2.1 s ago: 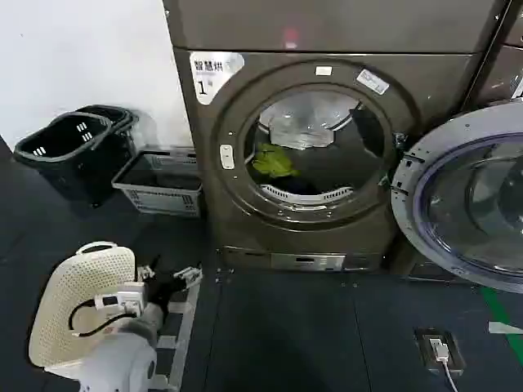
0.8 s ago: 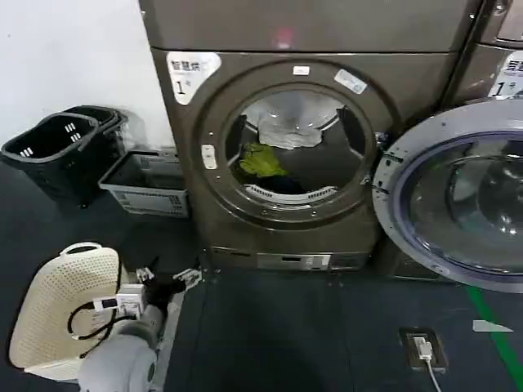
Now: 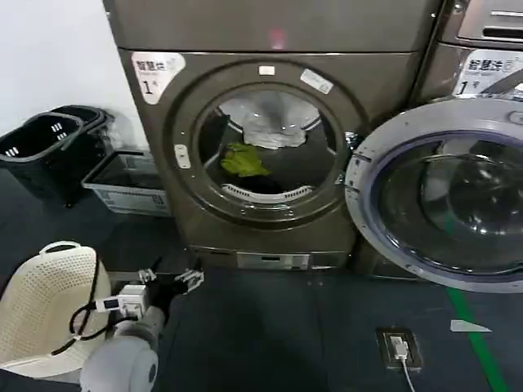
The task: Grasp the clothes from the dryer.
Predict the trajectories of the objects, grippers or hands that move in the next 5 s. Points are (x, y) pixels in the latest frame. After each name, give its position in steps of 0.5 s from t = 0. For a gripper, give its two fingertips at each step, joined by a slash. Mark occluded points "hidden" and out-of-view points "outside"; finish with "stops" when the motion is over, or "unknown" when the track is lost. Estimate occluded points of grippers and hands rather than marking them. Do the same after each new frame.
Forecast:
dark navy garment: (259, 185) (248, 185) (233, 185) (225, 185) (223, 187) (222, 195) (218, 204) (215, 214) (213, 226) (210, 241) (209, 253)

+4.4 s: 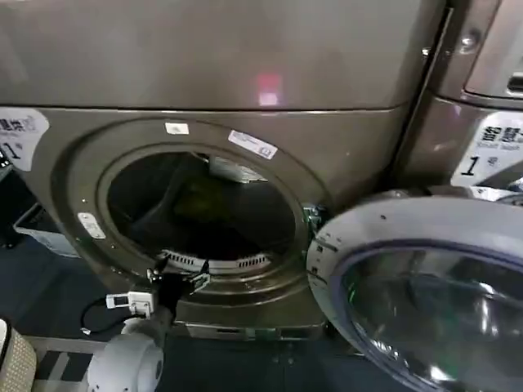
dark navy garment: (211, 238) (209, 251) (208, 263) stops
black two-finger gripper: (168, 256)/(208, 260) (170, 255)/(208, 258) (171, 255)/(208, 256) (187, 234)/(220, 237) (198, 216)/(226, 225) (194, 224)/(210, 239) (191, 233)/(194, 252) (190, 239)/(185, 261) (192, 245)/(188, 262) (190, 251)/(189, 259) (190, 252)/(190, 256)

